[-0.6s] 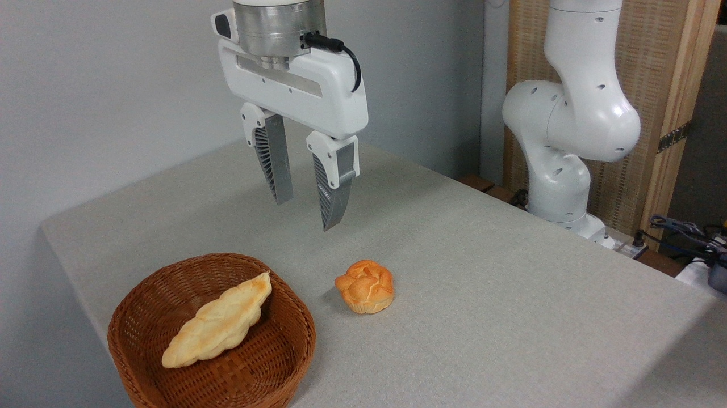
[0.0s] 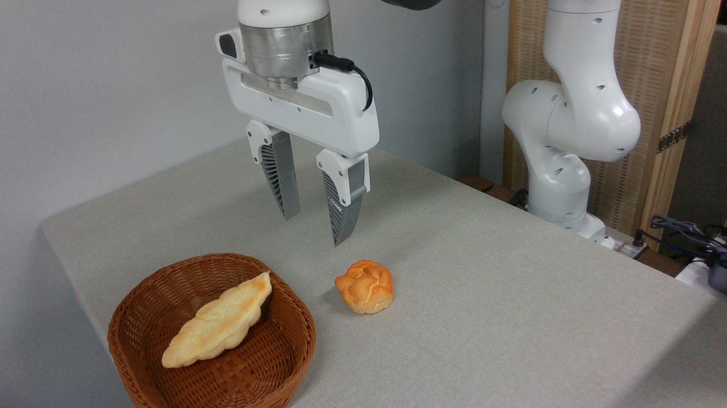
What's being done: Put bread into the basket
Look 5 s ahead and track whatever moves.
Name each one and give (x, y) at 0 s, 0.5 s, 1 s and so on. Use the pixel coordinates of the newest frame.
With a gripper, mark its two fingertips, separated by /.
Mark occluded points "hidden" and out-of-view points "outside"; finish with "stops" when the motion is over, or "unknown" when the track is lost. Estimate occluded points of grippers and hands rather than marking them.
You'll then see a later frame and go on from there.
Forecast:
round orange bread roll: (366, 287) (366, 287) (366, 287) (364, 286) (360, 282) (355, 279) (338, 264) (259, 273) (230, 320) (243, 365) (248, 374)
robot gripper: (286, 220)/(336, 246) (314, 236)/(352, 265) (341, 251)/(369, 284) (359, 271)/(378, 305) (355, 274)/(373, 306) (349, 271)/(364, 296) (334, 253)/(345, 275) (258, 262)/(270, 286) (230, 285)/(243, 316) (240, 292)/(254, 332) (259, 245)/(284, 286)

